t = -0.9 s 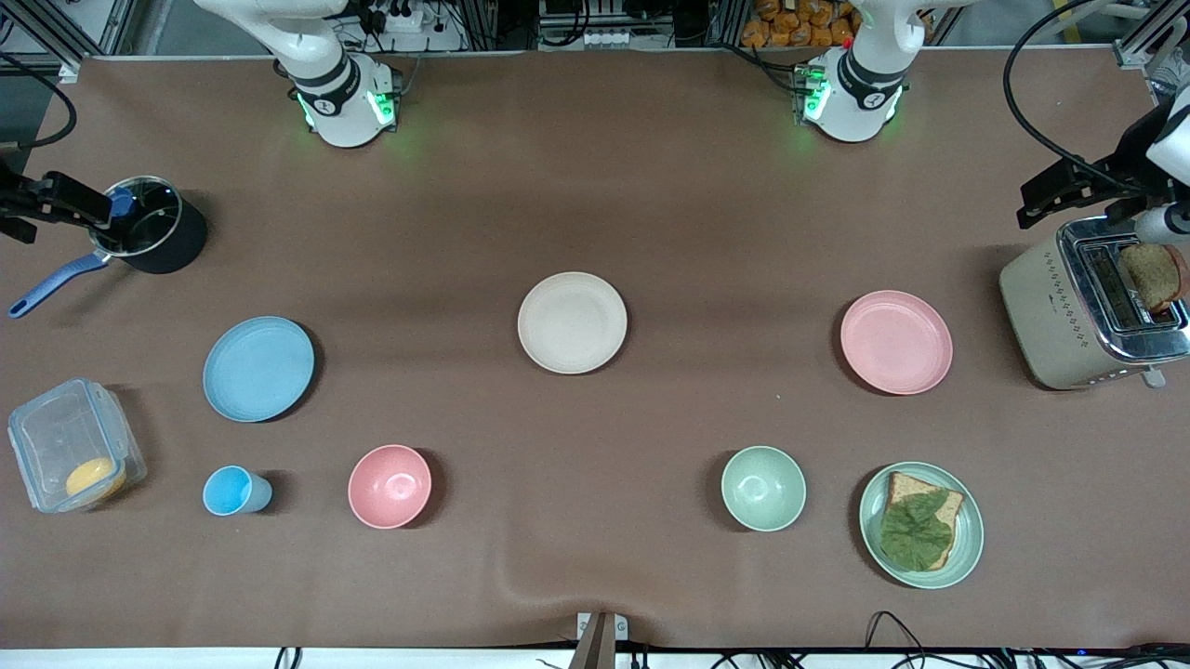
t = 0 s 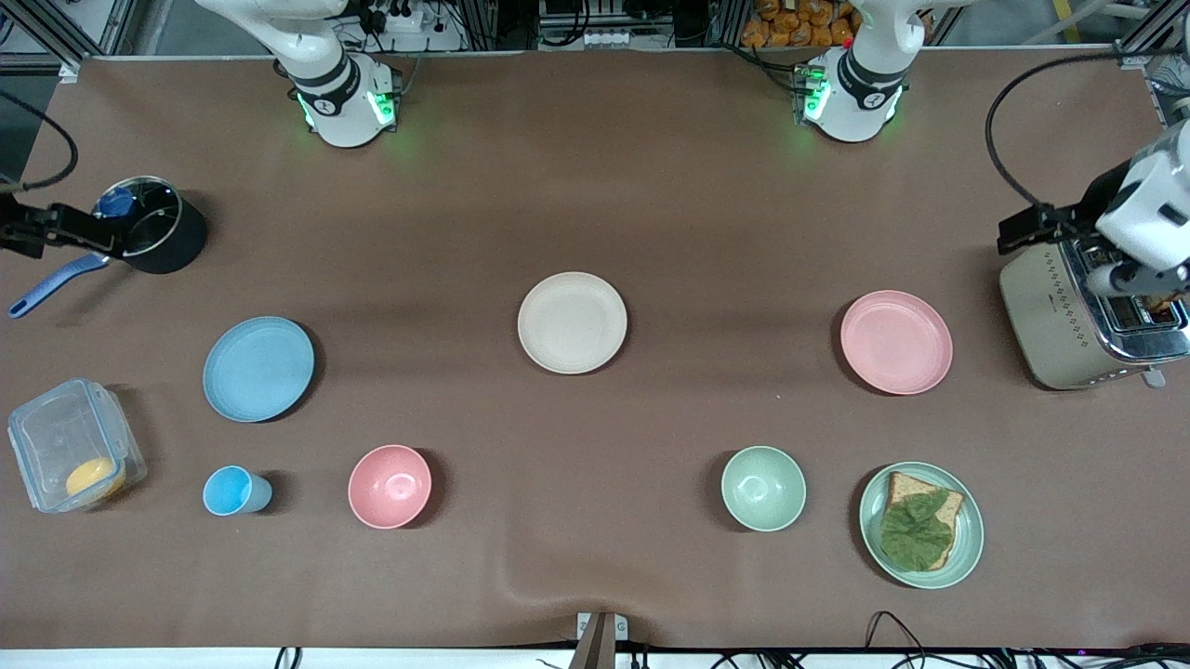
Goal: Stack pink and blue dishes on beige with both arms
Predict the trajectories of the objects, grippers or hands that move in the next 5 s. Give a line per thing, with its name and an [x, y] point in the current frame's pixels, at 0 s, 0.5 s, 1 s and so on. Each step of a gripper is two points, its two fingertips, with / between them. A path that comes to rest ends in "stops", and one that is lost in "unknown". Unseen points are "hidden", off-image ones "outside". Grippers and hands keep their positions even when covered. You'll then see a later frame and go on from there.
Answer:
pink plate: [896, 342] [896, 342] [896, 342] [896, 342] [896, 342] [896, 342] [895, 344] [838, 330] [723, 313] [610, 292] [591, 302]
blue plate: [258, 368] [258, 368] [258, 368] [258, 368] [258, 368] [258, 368] [258, 368] [254, 367] [252, 365] [243, 355] [315, 333]
robot's left gripper: [1004, 248]/[1079, 243] [984, 313]/[1046, 306] [951, 330]/[1002, 322] [940, 342]/[984, 335] [940, 341]/[968, 337] [940, 341]/[956, 338] [947, 340]/[950, 340] [917, 328]/[919, 328] [777, 299]/[780, 299] [657, 272]/[660, 271] [629, 277]/[631, 276]
robot's right gripper: [46, 251]/[120, 251] [119, 325]/[175, 330] [158, 372]/[206, 379] [183, 357]/[228, 364] [190, 354]/[234, 361] [191, 354]/[234, 361] [193, 354]/[229, 359] [207, 357]/[214, 358] [202, 358]/[205, 358] [186, 349]/[188, 349] [260, 328]/[262, 328]

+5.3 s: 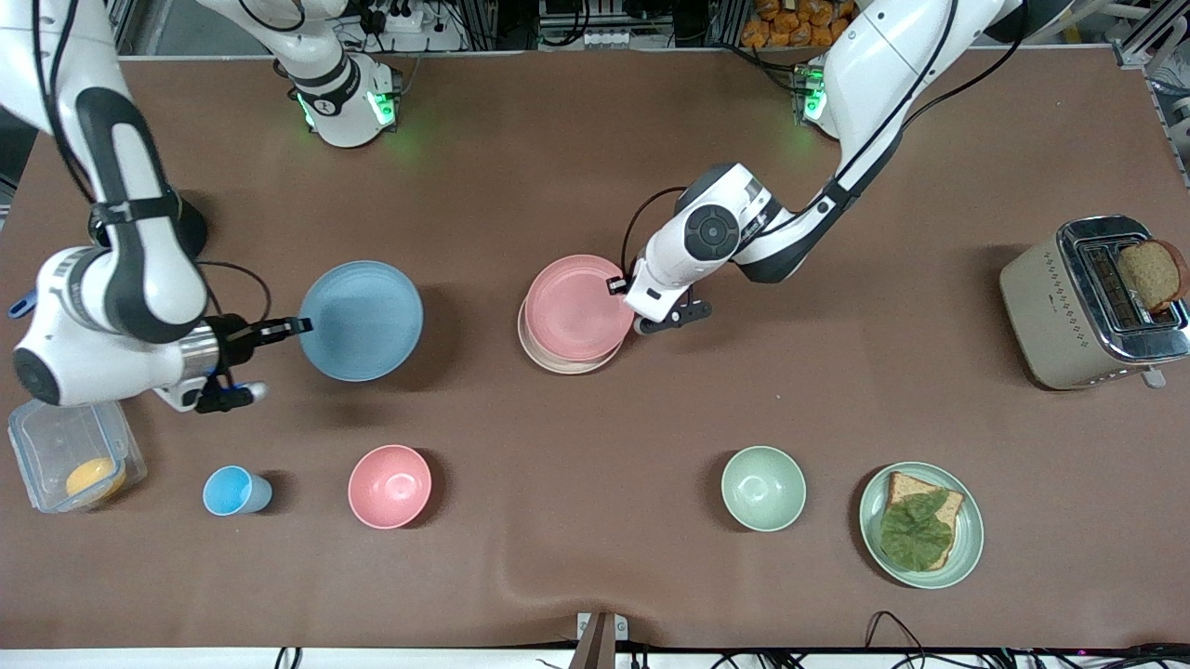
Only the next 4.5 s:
blue plate: [361, 320] [435, 320] [447, 319] [469, 311] [512, 309] [556, 307] [574, 307] [571, 316] stops
robot's left gripper: [626, 289]/[628, 288] [620, 294]/[622, 294] [618, 300]/[621, 300] [606, 318]/[637, 308] [697, 339]/[751, 321] [842, 326]/[909, 313] [925, 276]/[1003, 271] [973, 252]/[1052, 248] [982, 241]/[1062, 237] [994, 232]/[1075, 229]
robot's right gripper: [307, 324]/[310, 324] [387, 318]/[389, 317] [384, 315]/[387, 314] [408, 304]/[410, 304] [474, 289]/[476, 289] [504, 291]/[507, 291] [526, 287]/[528, 288] [509, 290]/[535, 295] [388, 315]/[438, 323] [242, 327]/[294, 325]

